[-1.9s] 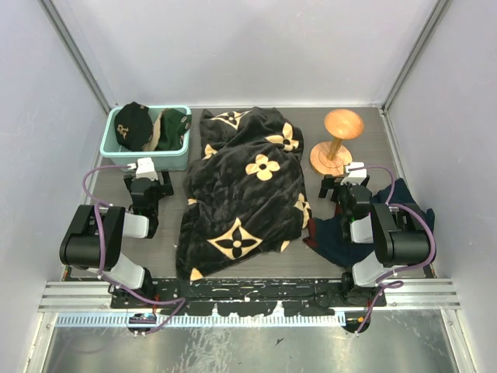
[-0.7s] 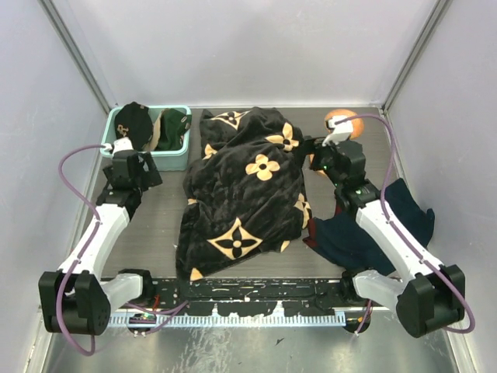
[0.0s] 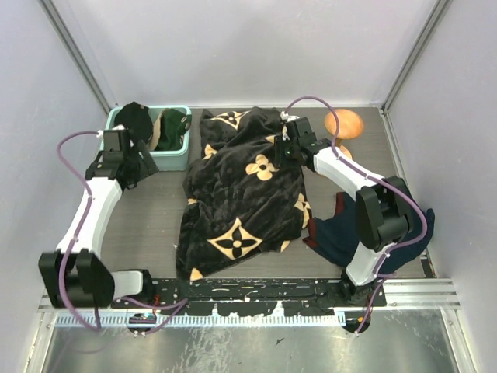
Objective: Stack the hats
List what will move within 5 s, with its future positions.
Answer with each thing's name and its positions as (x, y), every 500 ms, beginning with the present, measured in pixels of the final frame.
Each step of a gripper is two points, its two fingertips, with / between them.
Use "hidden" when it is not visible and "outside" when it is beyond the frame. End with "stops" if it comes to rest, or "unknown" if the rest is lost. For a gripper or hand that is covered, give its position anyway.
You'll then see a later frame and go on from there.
black blanket with tan flowers: (242, 193) (242, 194) (236, 196) (206, 207) (191, 211) (185, 213) (186, 212) (185, 210) (182, 209) stops
teal plastic bin: (146, 138) (146, 138) (146, 138) (146, 138) (146, 138) (146, 138) (146, 138) (146, 137) (147, 134) (148, 132) (151, 128)
tan cap: (156, 133) (156, 133) (156, 133) (156, 133) (156, 133) (156, 133) (156, 133) (156, 131) (157, 128) (158, 125) (159, 121)
dark green cap: (172, 130) (172, 130) (172, 130) (172, 130) (172, 130) (172, 130) (172, 130) (173, 128) (174, 125) (175, 122) (176, 116)
robot's left gripper: (136, 178)/(154, 169) (149, 191)/(159, 184) (151, 185)/(163, 177) (137, 154)/(152, 146) (139, 180)/(155, 172) (162, 194)/(162, 194) (183, 221)/(183, 221) (187, 227)/(187, 227) (181, 218)/(181, 218) (161, 204)/(161, 204) (140, 185)/(142, 183)
robot's right gripper: (274, 165)/(283, 164) (263, 184)/(270, 183) (265, 196)/(268, 196) (212, 222)/(212, 222) (209, 210)/(224, 202) (240, 191)/(253, 186) (234, 154)/(247, 149) (221, 139)/(233, 135) (234, 158)/(236, 157) (223, 192)/(226, 191) (209, 204)/(221, 199)

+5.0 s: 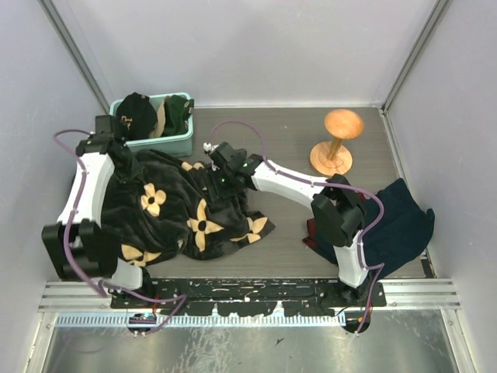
black blanket with tan flowers: (178, 208) (176, 208) (176, 208) (176, 208) (176, 208) (176, 208) (176, 208) (176, 208) (176, 208) (177, 203) (177, 198)
teal plastic bin: (151, 127) (151, 127) (151, 127) (151, 127) (151, 127) (151, 127) (149, 127) (199, 122) (242, 113) (246, 112) (247, 113)
black cap with gold letter: (136, 117) (136, 117) (136, 117) (136, 117) (136, 117) (136, 117) (134, 117) (185, 109) (229, 98) (233, 98) (234, 98)
tan cap: (159, 120) (159, 120) (159, 120) (159, 120) (159, 120) (159, 120) (158, 120) (208, 113) (250, 105) (254, 105) (255, 106)
dark green cap: (176, 116) (176, 116) (176, 116) (176, 116) (176, 116) (176, 116) (175, 116) (226, 109) (269, 104) (273, 105) (274, 107)
robot's left gripper: (139, 180)/(141, 178) (135, 175)/(141, 171) (132, 176)/(138, 171) (133, 181)/(141, 175) (133, 181)/(141, 175) (133, 182)/(142, 176) (132, 182)/(142, 176) (135, 180)/(144, 174) (145, 184)/(153, 178) (154, 202)/(156, 200) (165, 205)/(166, 205)
robot's right gripper: (210, 200)/(222, 195) (192, 129)/(205, 130) (199, 157)/(212, 160) (191, 123)/(203, 129) (187, 125)/(198, 133) (184, 127)/(193, 134) (186, 130)/(187, 131) (238, 123)/(240, 125) (276, 118)/(279, 122) (284, 119)/(298, 127) (257, 156)/(271, 157)

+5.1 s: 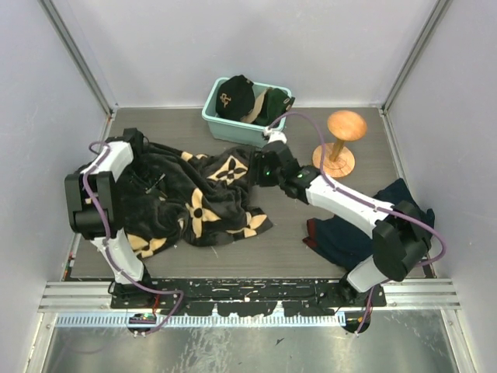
black blanket with tan flowers: (177, 197) (168, 165) (166, 153) (164, 144) (162, 143) (161, 142) (159, 141) (159, 141) (157, 141) (148, 137) (144, 134)
robot's left gripper: (166, 196)/(166, 195) (165, 140)/(166, 139) (152, 121)/(155, 115) (205, 137)/(205, 137) (245, 149)/(245, 149) (194, 131)/(194, 131) (155, 119)/(155, 119) (188, 134)/(189, 134) (219, 156)/(219, 156) (193, 137)/(193, 137) (176, 119)/(176, 119)
robot's right gripper: (247, 176)/(261, 176) (226, 204)/(240, 202) (223, 194)/(237, 191) (246, 171)/(262, 171) (284, 170)/(302, 172) (301, 183)/(320, 187) (305, 205)/(324, 210) (299, 202)/(317, 207) (299, 199)/(318, 205) (309, 201)/(328, 207) (307, 199)/(326, 205)

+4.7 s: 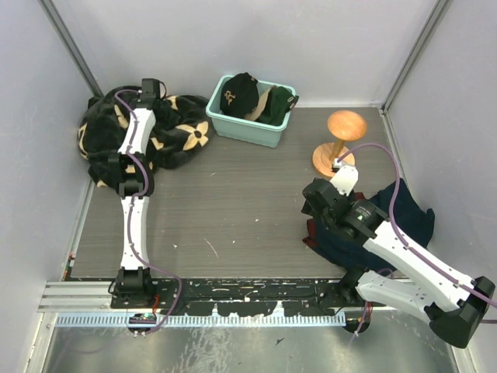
wooden hat stand: (339, 144) (339, 144) (339, 144) (339, 144) (339, 144) (339, 144) (339, 144) (332, 149) (286, 187) (259, 211) (257, 212)
robot's left gripper: (177, 126)/(177, 126) (161, 102)/(165, 99) (197, 94)/(202, 92) (244, 160)/(244, 160) (221, 157)/(221, 157) (202, 156)/(202, 156) (199, 161)/(199, 161) (196, 162)/(196, 162) (189, 167)/(189, 167) (189, 174)/(189, 174) (197, 178)/(197, 178)
robot's right gripper: (309, 202)/(328, 208) (310, 197)/(329, 203) (322, 180)/(344, 189) (384, 139)/(395, 149) (359, 151)/(359, 151) (350, 151)/(350, 151) (351, 139)/(352, 139) (341, 151)/(342, 152) (284, 178)/(284, 178) (324, 165)/(324, 165) (358, 221)/(358, 222)

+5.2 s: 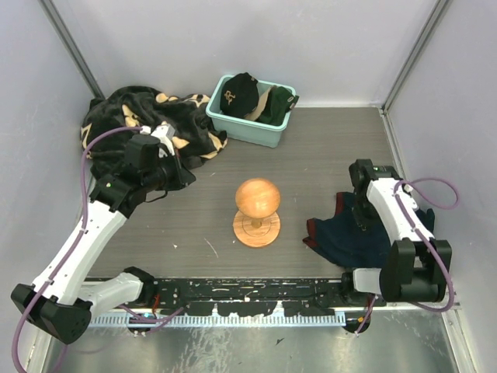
tan cap: (259, 106) (259, 106) (259, 106) (259, 106) (259, 106) (259, 106) (259, 104) (257, 100) stops
dark green cap: (278, 106) (278, 106) (278, 106) (278, 106) (278, 106) (278, 106) (277, 104) (275, 98) (273, 96) stops
navy garment with red trim: (371, 229) (371, 229) (363, 197) (346, 127) stops
robot's left gripper: (194, 177)/(194, 177) (184, 176)/(184, 176) (187, 174)/(187, 174) (191, 159)/(191, 159) (186, 168)/(196, 166) (188, 151)/(204, 146) (193, 132)/(208, 127) stops
robot's right gripper: (365, 231)/(365, 231) (362, 229)/(362, 230) (355, 213)/(355, 213) (333, 94)/(333, 94) (317, 80)/(325, 86) (293, 135)/(304, 142) (279, 128)/(288, 136) (272, 116)/(281, 123) (280, 120)/(281, 121) (290, 123)/(296, 130) (281, 107)/(286, 115)

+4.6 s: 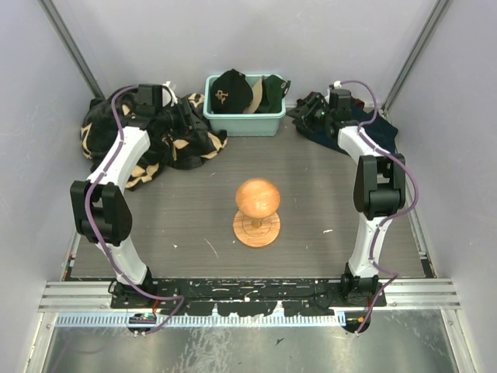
teal plastic bin: (245, 106) (244, 105) (244, 106) (260, 114) (279, 122) (279, 123) (279, 123) (279, 123) (278, 122) stops
black cap with gold letter: (231, 93) (230, 93) (230, 94) (246, 102) (263, 112) (264, 113) (264, 113) (263, 113) (260, 108) (263, 93) (269, 76)
tan cap: (255, 97) (254, 97) (255, 98) (271, 106) (290, 115) (290, 115) (290, 115) (290, 115) (285, 117) (277, 116) (270, 112)
dark green cap: (273, 95) (272, 95) (272, 96) (289, 103) (308, 112) hidden hidden hidden hidden hidden (303, 114)
navy garment with red trim: (346, 128) (346, 128) (346, 128) (351, 129) (357, 130) stops
robot's right gripper: (287, 114)/(293, 122) (280, 109)/(285, 117) (280, 110)/(282, 113) (320, 126)/(323, 133) (307, 113)/(315, 118) (273, 122)/(283, 126) (278, 120)/(288, 125) (275, 125)/(285, 130) (271, 117)/(271, 118) (287, 88)/(287, 89) (296, 83)/(295, 84)

